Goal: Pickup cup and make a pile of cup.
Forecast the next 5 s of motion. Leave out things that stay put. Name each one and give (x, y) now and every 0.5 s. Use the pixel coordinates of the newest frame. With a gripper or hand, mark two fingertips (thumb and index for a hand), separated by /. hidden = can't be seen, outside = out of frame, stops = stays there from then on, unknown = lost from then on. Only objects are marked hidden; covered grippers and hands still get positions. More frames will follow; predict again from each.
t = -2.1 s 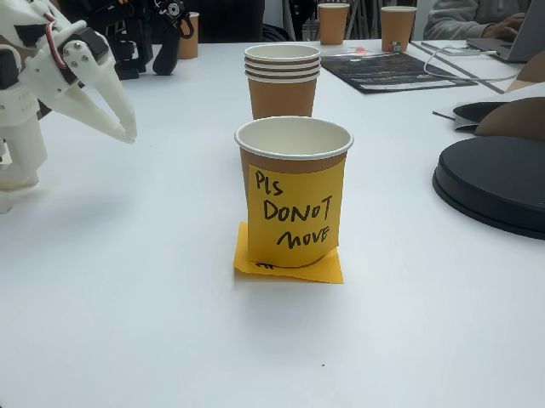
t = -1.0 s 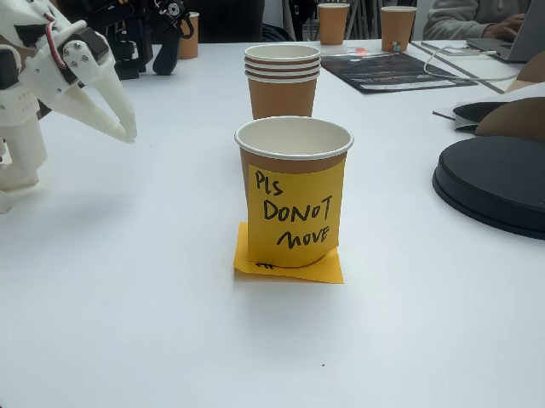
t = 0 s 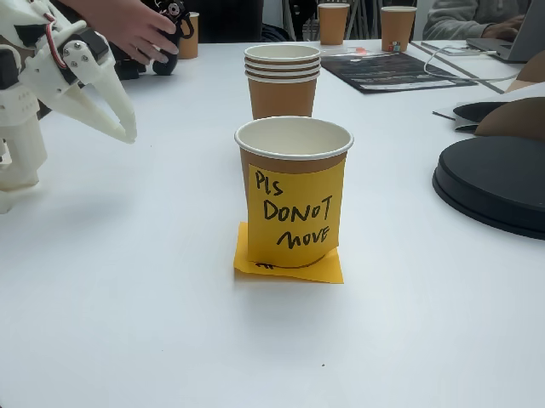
white robot gripper: (131, 141)/(135, 137) (131, 141)/(135, 137) (131, 141)/(135, 137) (135, 138)/(139, 133) (161, 109)/(166, 105) (199, 74)/(203, 69) (218, 68)/(245, 52) (211, 76)/(261, 54) (216, 80)/(272, 59) (217, 93)/(275, 79) (208, 113)/(266, 108)
human hand on the left: (158, 20)/(175, 30) (163, 22)/(182, 31) (167, 23)/(188, 32) (172, 13)/(193, 20) (179, 4)/(199, 8) (178, 4)/(194, 12) (183, 3)/(197, 9) outside (187, 1)/(201, 3) outside outside

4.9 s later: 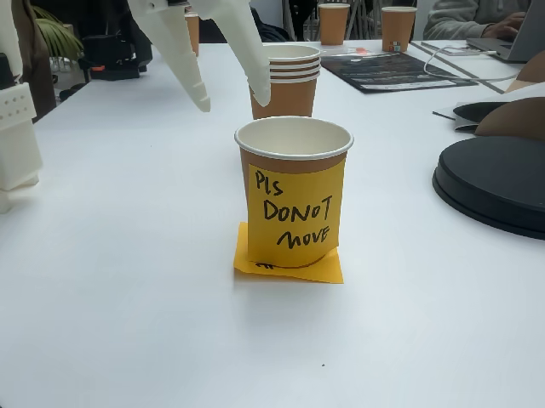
paper cup with yellow note: (293, 192) (293, 192) (293, 192) (293, 192) (293, 192) (293, 192) (291, 190) (287, 186) (298, 97) (307, 31) hidden
white robot gripper: (207, 110)/(265, 105) (212, 125)/(269, 121) (224, 134)/(282, 130) (227, 153)/(285, 147) (239, 175)/(296, 167) (241, 190)/(283, 187) (238, 192)/(262, 191) (238, 186)/(247, 186) (252, 108)/(258, 107) (261, 50)/(267, 48) outside
human hand on the left: outside outside outside (189, 8)/(209, 8) (199, 15)/(219, 21) (202, 20)/(221, 29) (198, 16)/(217, 24) (193, 7)/(211, 14) outside outside outside

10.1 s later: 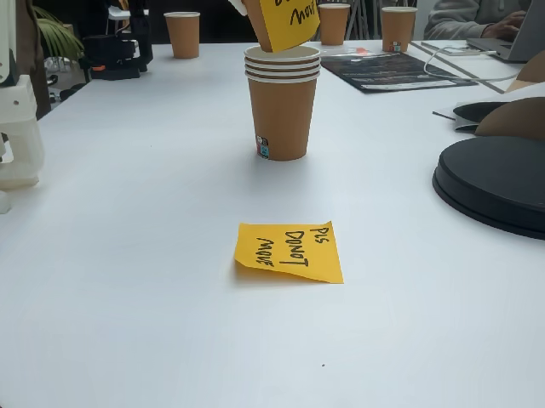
paper cup with yellow note: (279, 13) (278, 16) (276, 18) (274, 14) (271, 10) (275, 37) (281, 72) (282, 79) stops
white robot gripper: (245, 14)/(250, 11) (244, 20)/(249, 16) (242, 23)/(247, 19) (239, 17)/(244, 13) (236, 11)/(242, 7) (237, 15)/(262, 4) (238, 22)/(289, 1) (226, 40)/(286, 19) (183, 38)/(241, 20) (142, 39)/(157, 32) (145, 65)/(150, 61)
human hand on the left: outside outside outside outside outside outside outside outside outside (158, 5)/(175, 4) (166, 11)/(185, 18)

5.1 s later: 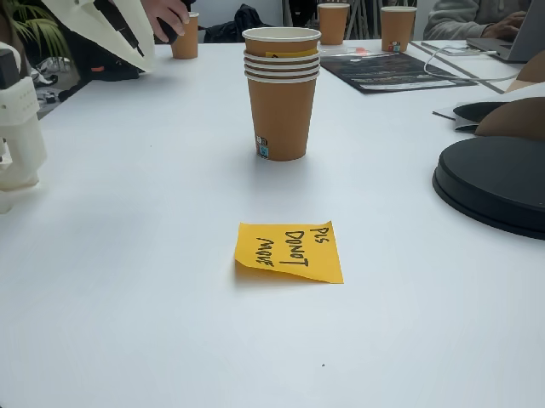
white robot gripper: (148, 71)/(152, 67) (136, 116)/(141, 111) (133, 140)/(136, 135) (137, 138)/(141, 133) stops
human hand on the left: (168, 12)/(187, 21) (169, 13)/(188, 21) (168, 19)/(186, 33) (169, 19)/(188, 32) (165, 19)/(182, 31) (120, 21)/(136, 29) outside outside outside outside outside

